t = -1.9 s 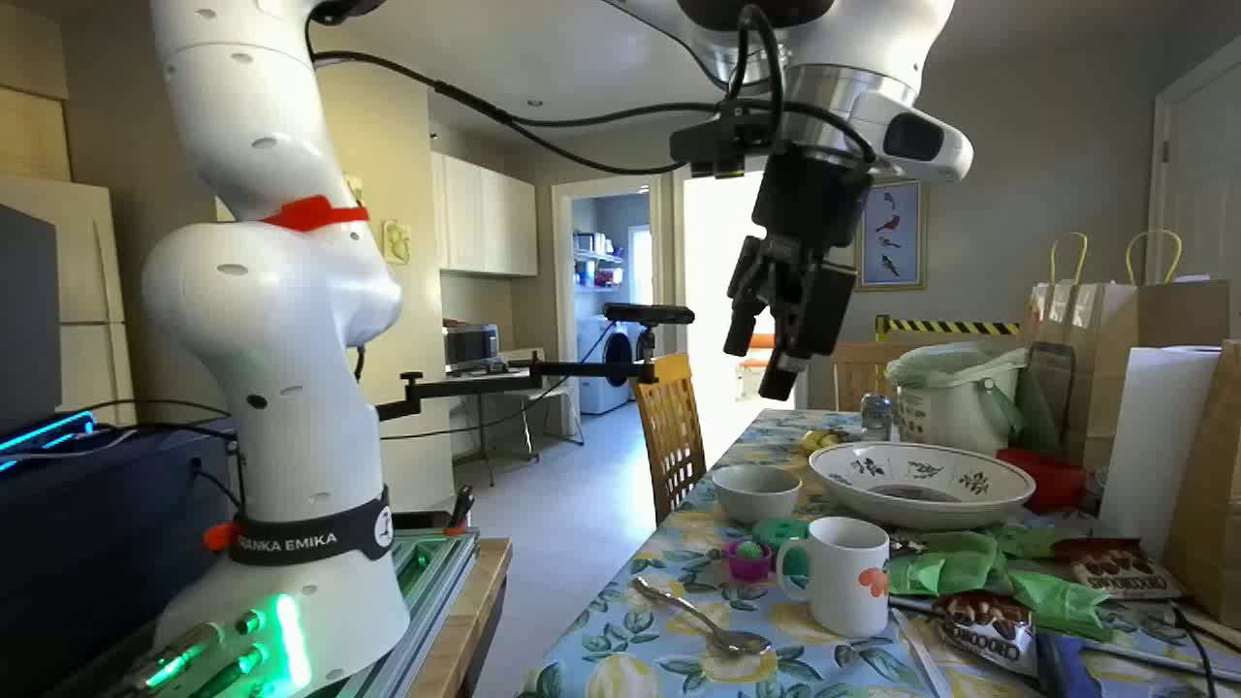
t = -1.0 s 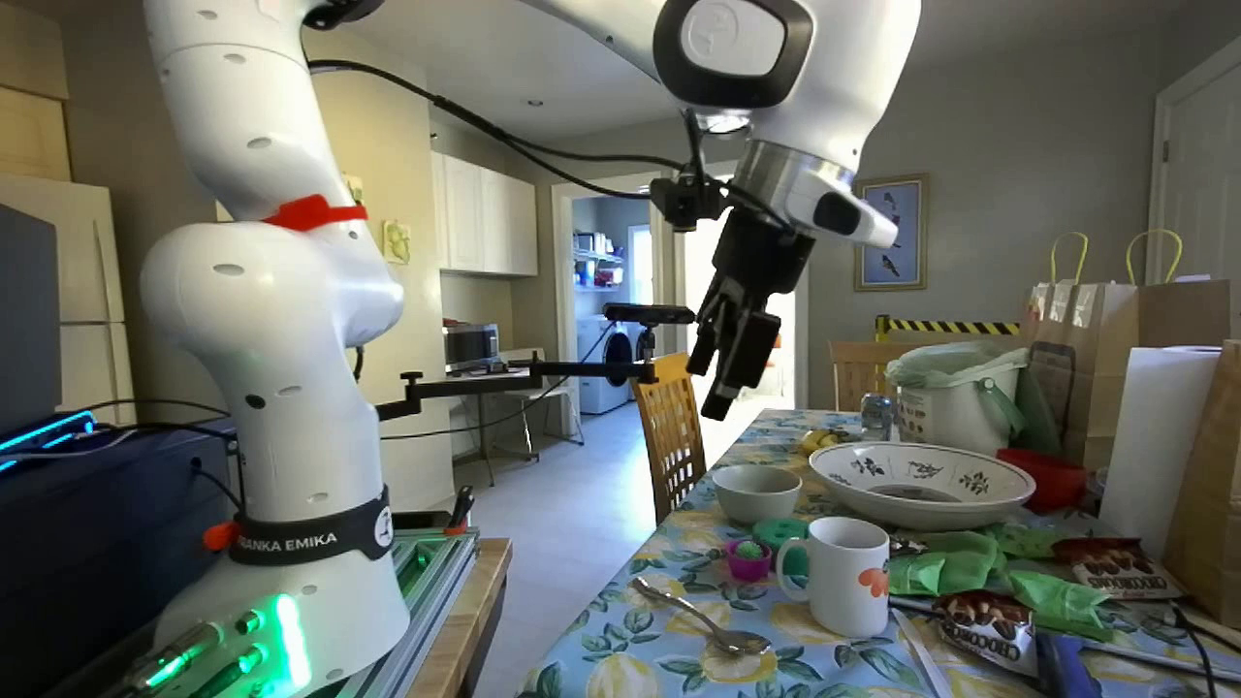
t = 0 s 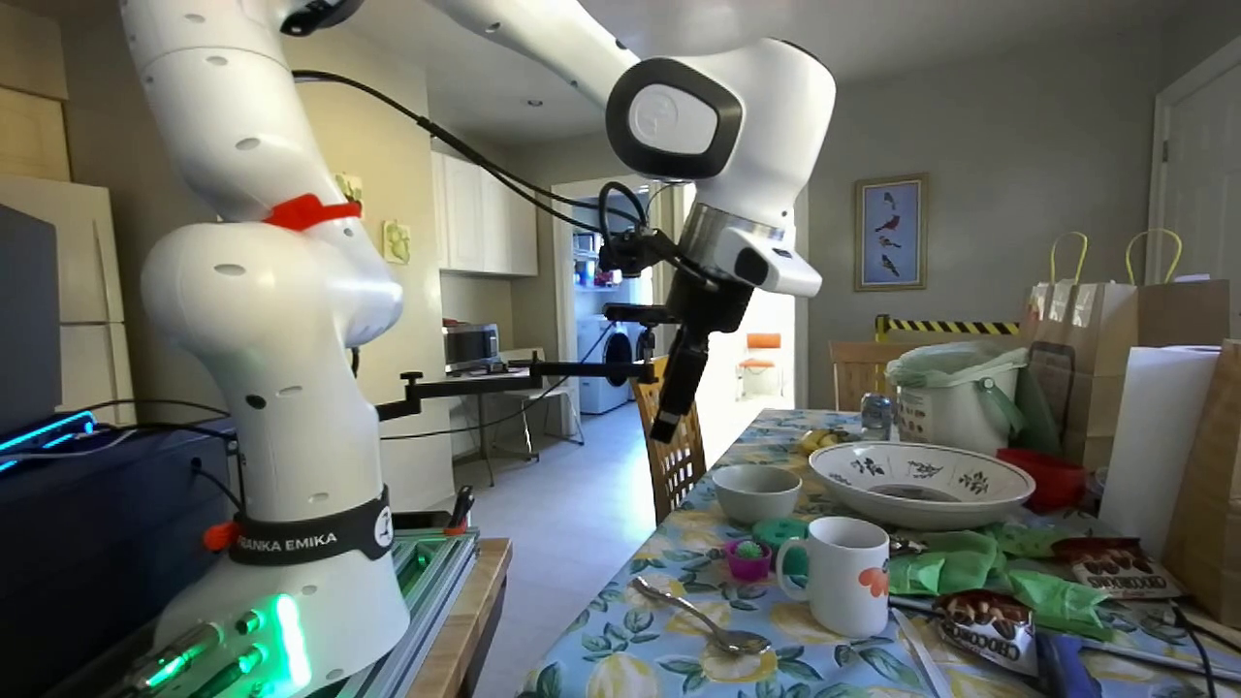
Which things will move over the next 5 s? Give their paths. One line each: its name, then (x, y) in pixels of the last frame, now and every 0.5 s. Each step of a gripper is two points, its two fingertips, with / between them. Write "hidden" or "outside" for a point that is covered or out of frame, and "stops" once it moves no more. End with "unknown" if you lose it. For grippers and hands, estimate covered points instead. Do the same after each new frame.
gripper: (661, 440)/(668, 404) (720, 458)/(730, 417) (697, 493)/(729, 455) (684, 484)/(727, 452) (680, 485)/(726, 453) (661, 504)/(709, 475) (643, 549)/(688, 520) (630, 612)/(680, 581) (628, 620)/(680, 587) (636, 615)/(690, 580) (634, 615)/(687, 578)

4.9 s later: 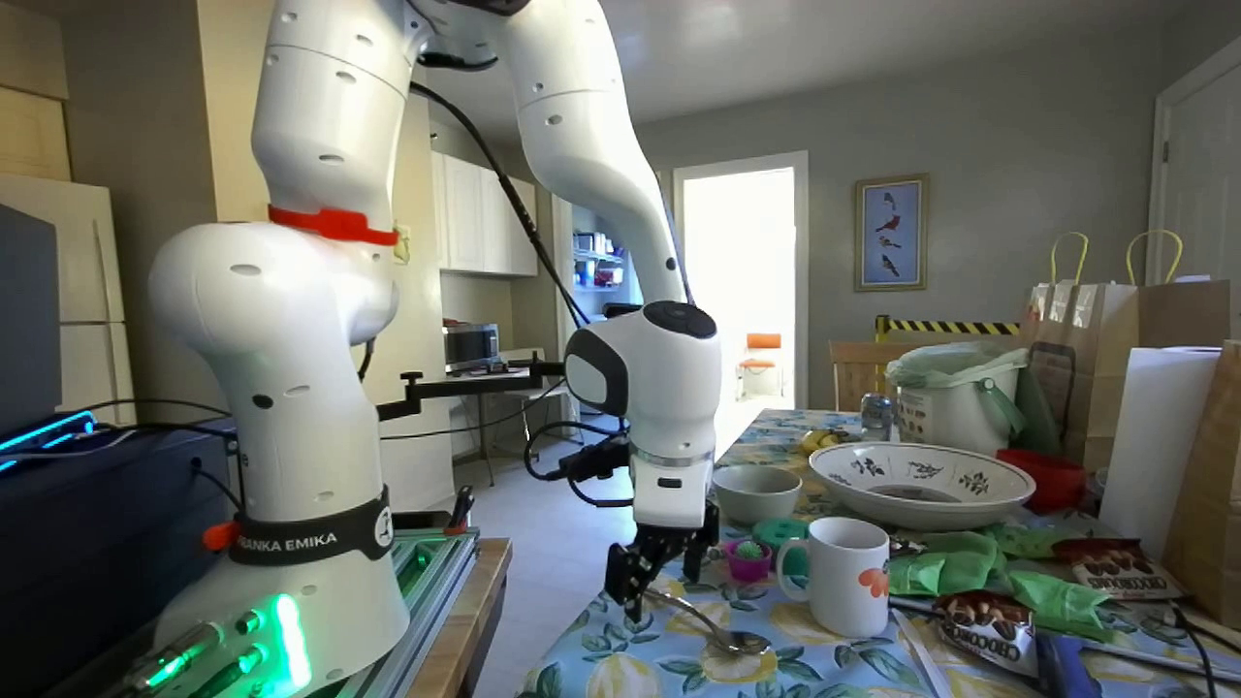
gripper: (635, 616)/(688, 579) (641, 612)/(694, 575) (652, 612)/(705, 576) (656, 609)/(696, 583) (654, 606)/(688, 583) (645, 600)/(683, 573) (646, 600)/(681, 573) (653, 602)/(681, 578) (663, 615)/(686, 592) stops

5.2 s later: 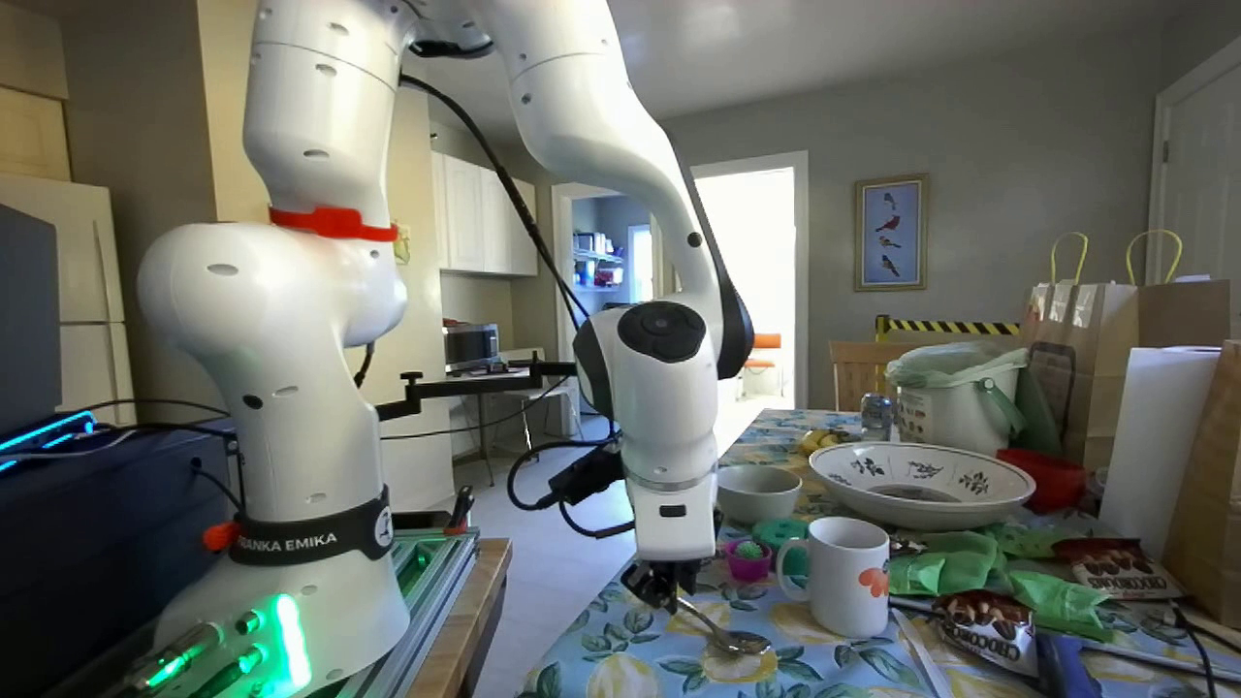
gripper: (667, 608)/(684, 590) (670, 608)/(686, 591) (670, 615)/(684, 601) (674, 611)/(687, 597) (682, 604)/(689, 596) (691, 596)/(691, 595) (692, 599)/(702, 587) (691, 594)/(722, 552) (689, 593)/(719, 551) (691, 600)/(715, 567) (693, 605)/(713, 578)

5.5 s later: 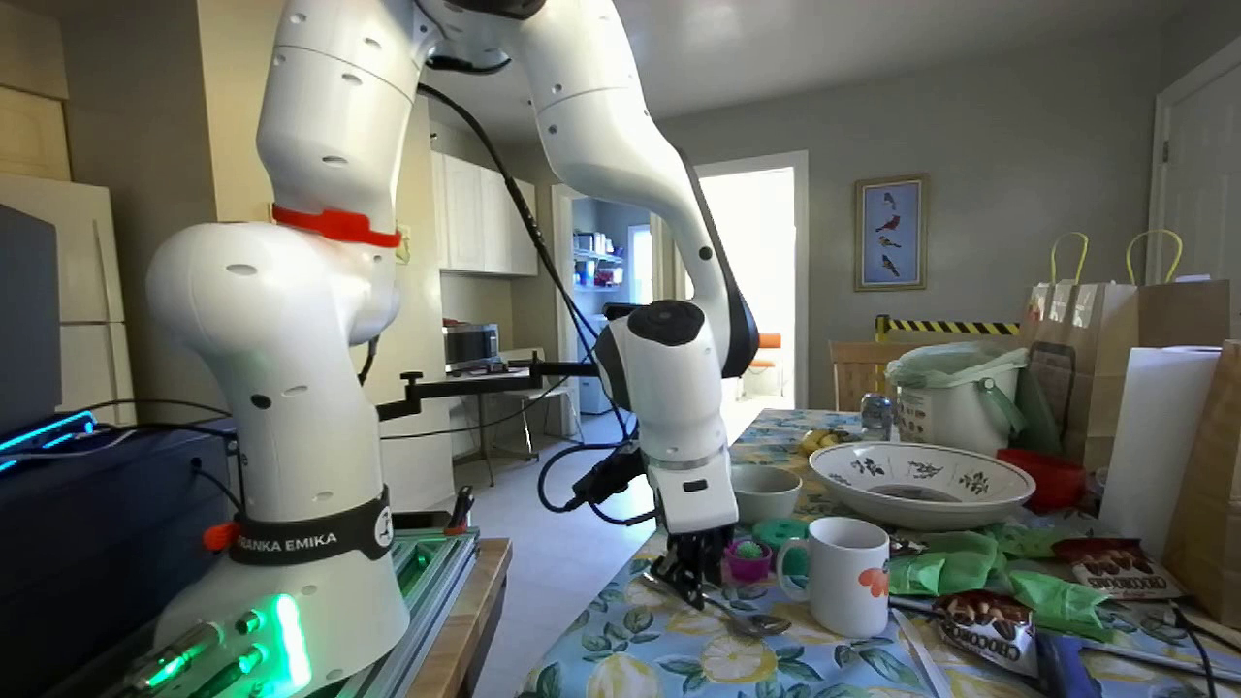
gripper: (695, 605)/(711, 582) (689, 613)/(705, 591) (683, 618)/(708, 583) (682, 618)/(708, 583) (675, 620)/(712, 569) (680, 608)/(715, 559) (686, 608)/(723, 561) (686, 617)/(722, 572) (701, 610)/(719, 587) (708, 603)/(713, 596) (710, 601)/(713, 597)

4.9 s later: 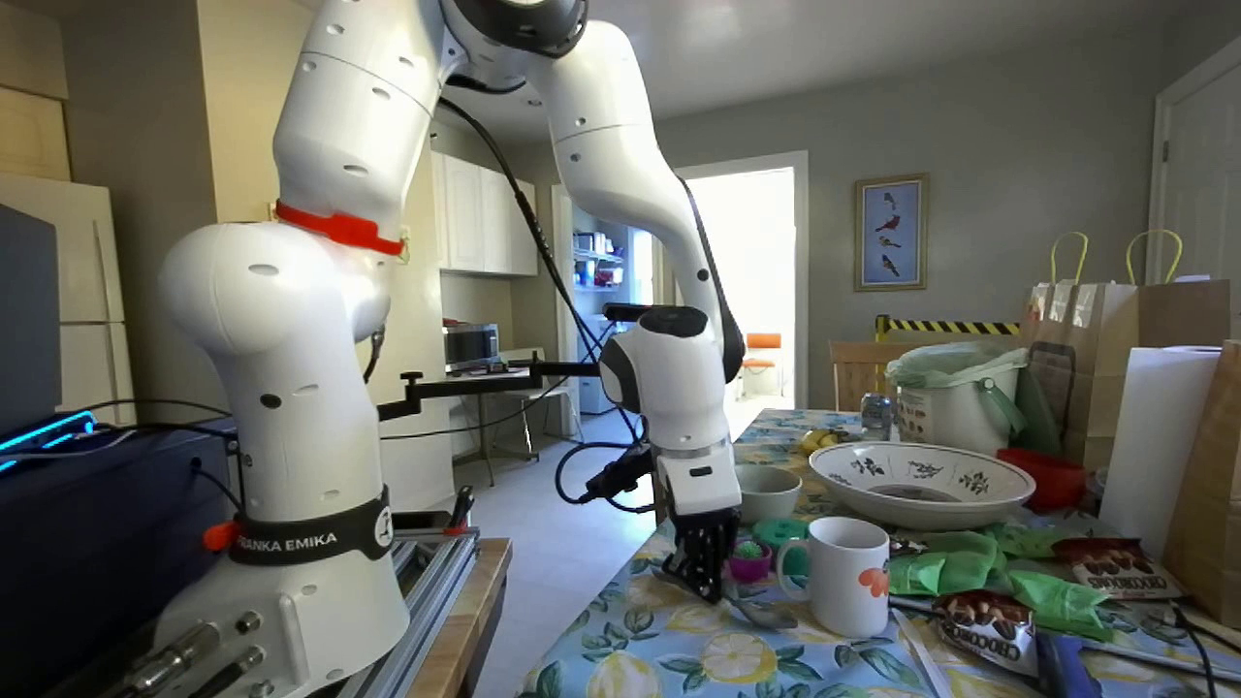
metal spoon: (729, 595) (724, 583) (720, 555) (718, 502) (715, 449) (708, 415) (696, 403) (691, 399) (701, 411) (714, 425) (720, 438)
gripper: (710, 601)/(713, 597) (710, 595)/(713, 591) (699, 566)/(702, 563) (715, 498)/(718, 495) (708, 443)/(711, 439) (695, 410)/(697, 406) (679, 397)/(681, 393) (671, 395)/(673, 391) (682, 406)/(684, 403) (702, 422)/(704, 418) (703, 427)/(705, 424)

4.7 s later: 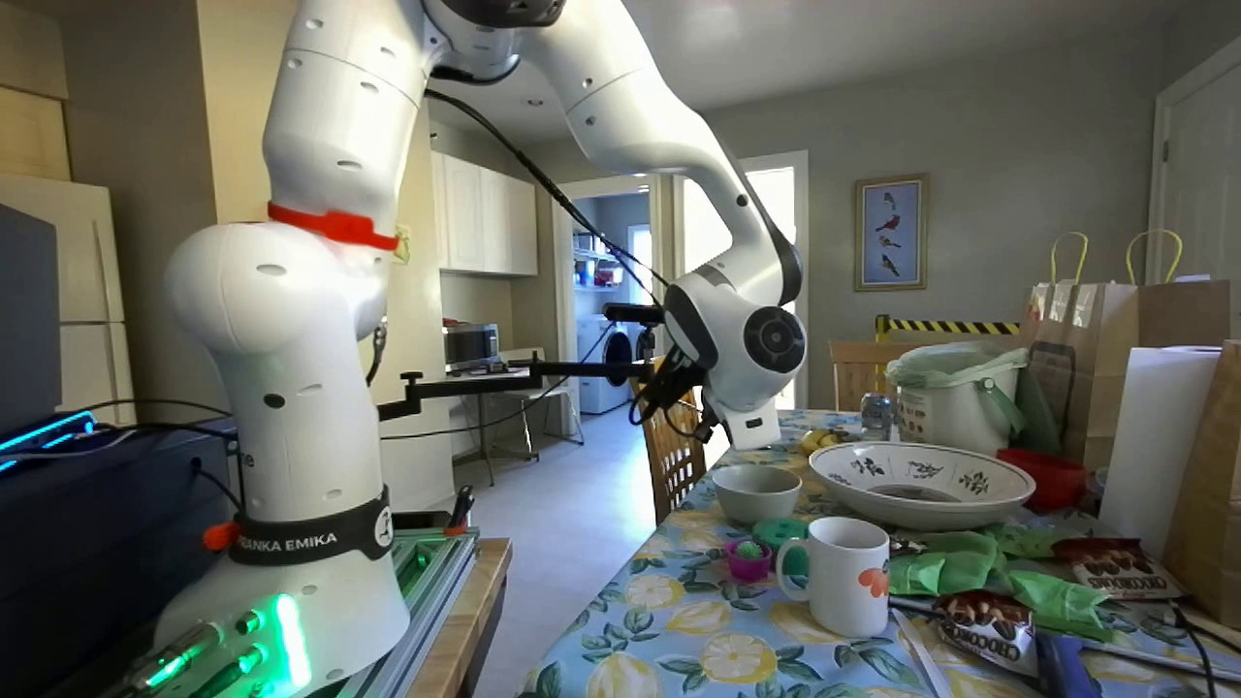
gripper: (704, 422)/(706, 419) (703, 430)/(705, 427) (703, 436)/(704, 433) (712, 440)/(714, 437) (723, 448)/(725, 445) (725, 453)/(727, 450) (729, 462)/(732, 459) (736, 459)/(739, 457) (731, 457)/(734, 455) (719, 453)/(722, 451) (715, 454)/(717, 452)

